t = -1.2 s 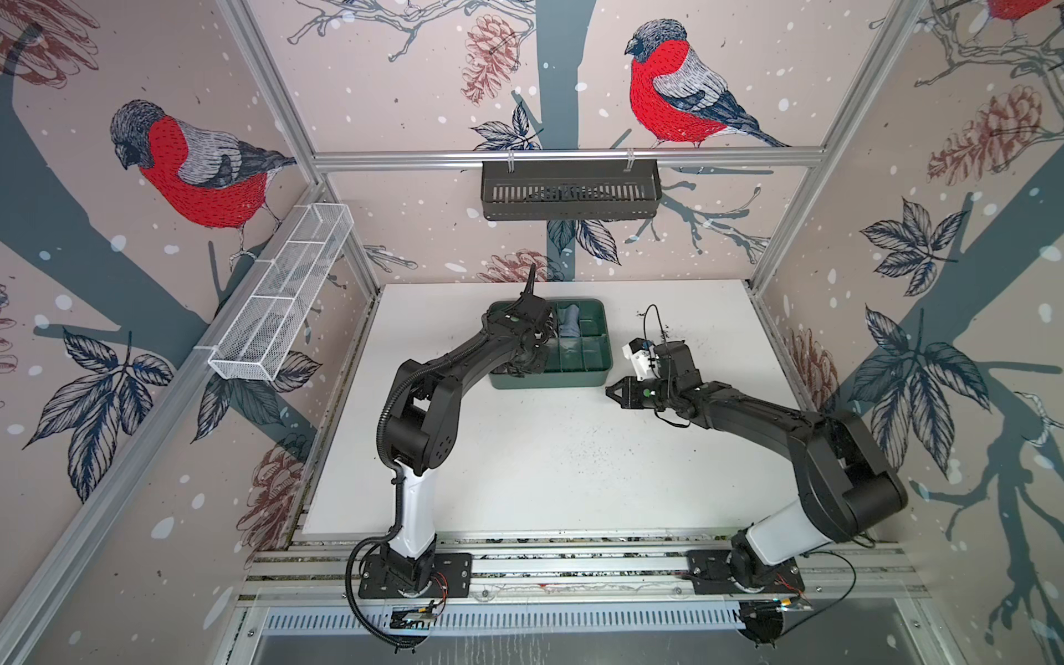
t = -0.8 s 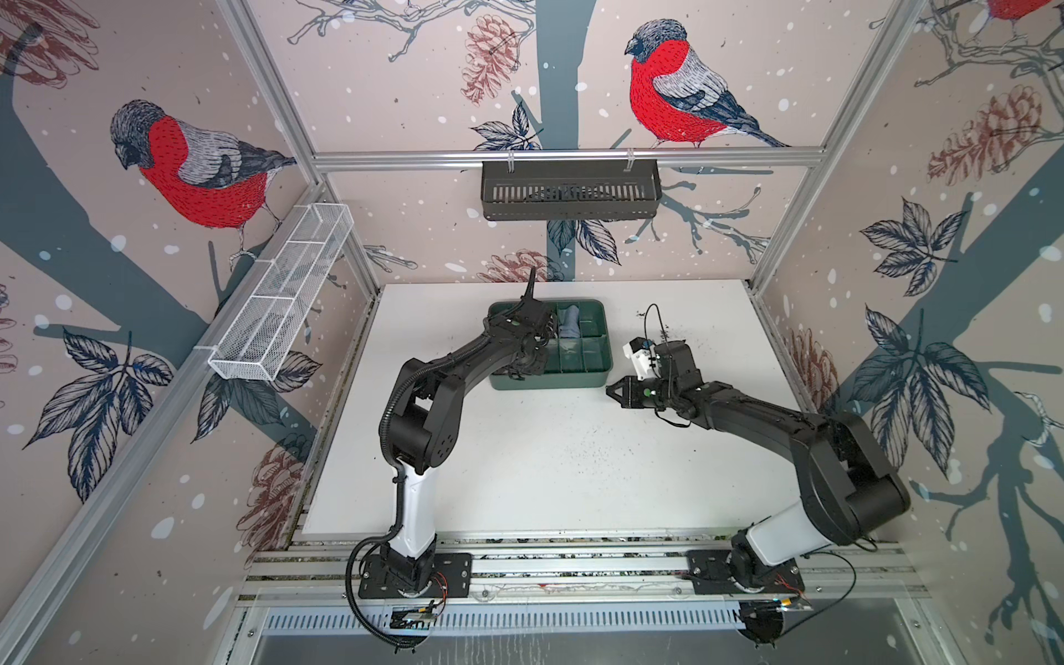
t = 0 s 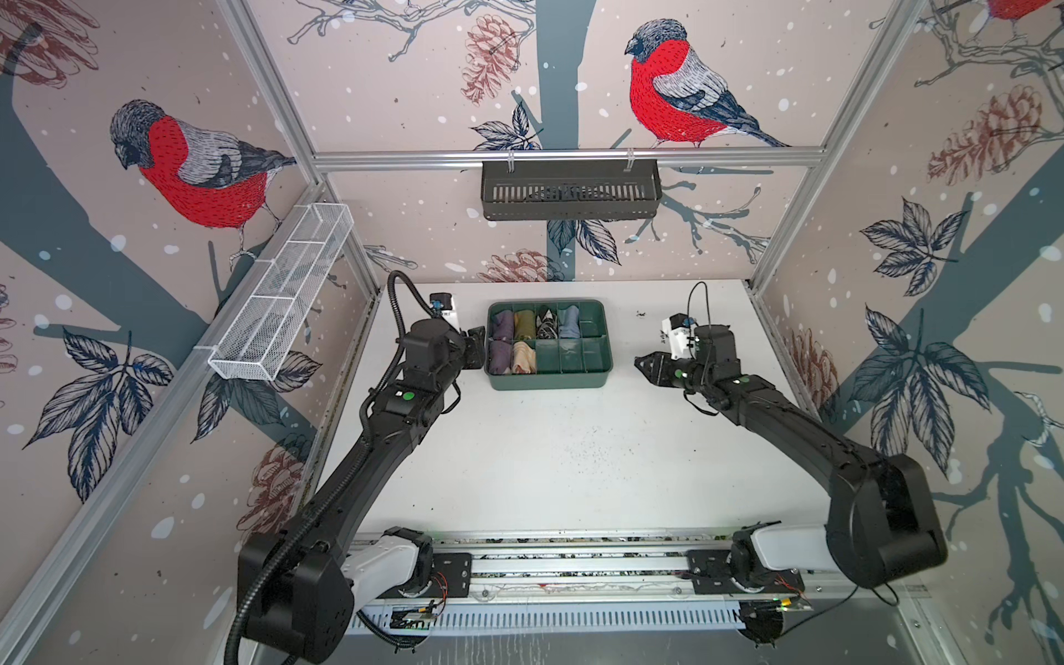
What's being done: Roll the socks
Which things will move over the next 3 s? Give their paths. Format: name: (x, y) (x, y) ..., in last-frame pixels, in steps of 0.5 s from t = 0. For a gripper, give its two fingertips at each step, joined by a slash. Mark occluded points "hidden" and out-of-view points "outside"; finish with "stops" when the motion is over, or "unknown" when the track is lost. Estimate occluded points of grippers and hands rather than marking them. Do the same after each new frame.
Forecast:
robot's left gripper: (463, 330)/(483, 329) (408, 353)/(446, 342) (400, 388)/(438, 379) (403, 386)/(443, 378) stops
robot's right gripper: (637, 362)/(644, 363) (697, 349)/(719, 354) (724, 360)/(750, 370) (743, 373)/(770, 385) (741, 372)/(768, 384) (715, 362)/(756, 373) (712, 364)/(753, 374)

